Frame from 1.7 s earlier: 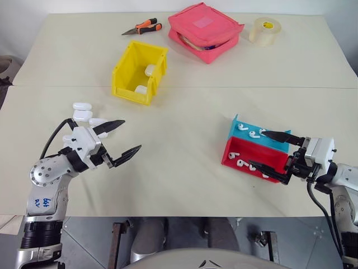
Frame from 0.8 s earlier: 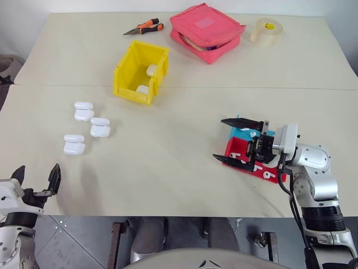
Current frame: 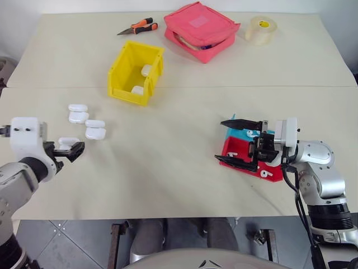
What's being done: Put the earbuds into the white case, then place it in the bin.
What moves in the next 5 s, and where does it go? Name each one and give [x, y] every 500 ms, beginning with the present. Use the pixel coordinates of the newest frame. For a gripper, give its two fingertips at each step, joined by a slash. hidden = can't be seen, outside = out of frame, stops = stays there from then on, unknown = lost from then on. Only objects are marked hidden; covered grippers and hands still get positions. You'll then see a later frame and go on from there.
white earbud charging case: [69, 147] [68, 148] [68, 148] [69, 149] [91, 146] [145, 140] [200, 133] [207, 137] [207, 141] stops
white earbud: [266, 174] [266, 173] [265, 173] [264, 173] [265, 173] [267, 174] [270, 175] [270, 175] [273, 177] stops
white earbud: hidden hidden [272, 136] [271, 135] [272, 135] [275, 137] [278, 138] [278, 138] [282, 141] stops
left gripper: [35, 141]/[84, 143] [40, 148]/[84, 150] [46, 152]/[83, 154] [54, 154]/[83, 154] [82, 150]/[104, 154] [140, 138]/[156, 152] [199, 127]/[208, 150] [205, 130]/[215, 156] [206, 134]/[215, 160] stops
right gripper: [220, 123]/[214, 156] [221, 123]/[214, 156] [222, 124]/[214, 156] [222, 123]/[214, 156] [236, 128]/[226, 159] [271, 139]/[256, 168] [306, 150]/[285, 176] [290, 154]/[275, 180] [273, 164]/[265, 185] [271, 170]/[267, 184] [269, 173]/[266, 181]

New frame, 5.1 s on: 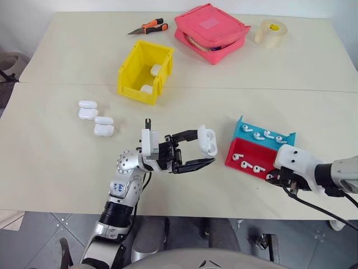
white earbud charging case: [207, 141] [207, 140] [204, 138] [202, 137] [201, 137] [201, 138] [202, 137] [202, 136] [199, 131] [194, 133] [194, 142]
white earbud: [272, 177] [266, 166] [245, 136] [222, 120] [212, 122] [209, 122] [207, 123] [208, 124] [204, 124] [197, 128] [198, 137]
left gripper: [206, 134]/[215, 159] [205, 133]/[214, 159] [204, 132]/[211, 158] [201, 131]/[208, 157] [200, 132]/[207, 157] [201, 132]/[207, 157] [201, 131]/[208, 156] [202, 129]/[209, 155] [199, 126]/[206, 150] [194, 127]/[200, 152] [194, 134]/[199, 161]
right gripper: [269, 174]/[266, 180] [263, 162]/[260, 169] [243, 130]/[239, 139] [221, 113]/[216, 122] [211, 116]/[207, 124] [208, 116]/[203, 124] [207, 117]/[202, 125] [208, 118]/[203, 127] [227, 121]/[218, 139] [268, 130]/[254, 156] [299, 128]/[284, 152]

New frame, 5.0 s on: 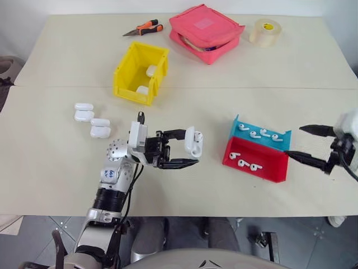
white earbud charging case: [194, 142] [201, 141] [201, 140] [201, 138] [201, 138] [202, 136] [202, 131] [201, 126] [201, 127] [196, 130] [191, 134]
white earbud: [198, 137] [205, 136] [205, 134] [205, 133] [205, 132] [206, 130] [206, 125] [205, 121] [205, 121] hidden hidden
white earbud: [277, 138] [277, 138] [277, 138] [277, 138] [277, 137] [280, 122] [249, 117] [214, 119] [207, 126] hidden hidden
left gripper: [194, 134]/[199, 161] [201, 134]/[208, 160] [201, 133]/[208, 158] [201, 132]/[208, 157] [201, 131]/[208, 156] [202, 129]/[209, 154] [202, 124]/[209, 149] [201, 121]/[208, 145] [200, 122]/[208, 145] [196, 123]/[201, 146] [190, 124]/[192, 147]
right gripper: [299, 128]/[284, 152] [286, 121]/[275, 143] [281, 125]/[274, 142] [275, 129]/[274, 142] [274, 132]/[273, 140] [278, 118]/[276, 126] [247, 113]/[244, 122] [214, 114]/[210, 123] [206, 121]/[203, 130] [209, 127]/[207, 133] [215, 132]/[214, 134]

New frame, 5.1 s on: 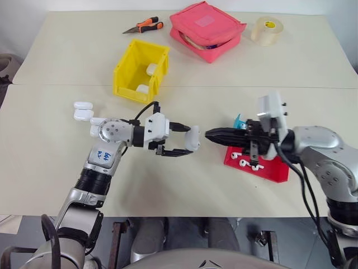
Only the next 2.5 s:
white earbud charging case: [192, 138] [175, 129] [158, 119] [132, 87] [137, 76] [135, 75]
left gripper: [191, 129]/[194, 151] [172, 121]/[180, 141] [152, 114]/[165, 130] [124, 88]/[142, 94] [127, 66]/[147, 75] [126, 64]/[147, 80]
right gripper: [205, 133]/[205, 136] [223, 122]/[216, 137] [240, 111]/[228, 138] [248, 106]/[232, 137] [242, 108]/[226, 139] [239, 110]/[223, 141]

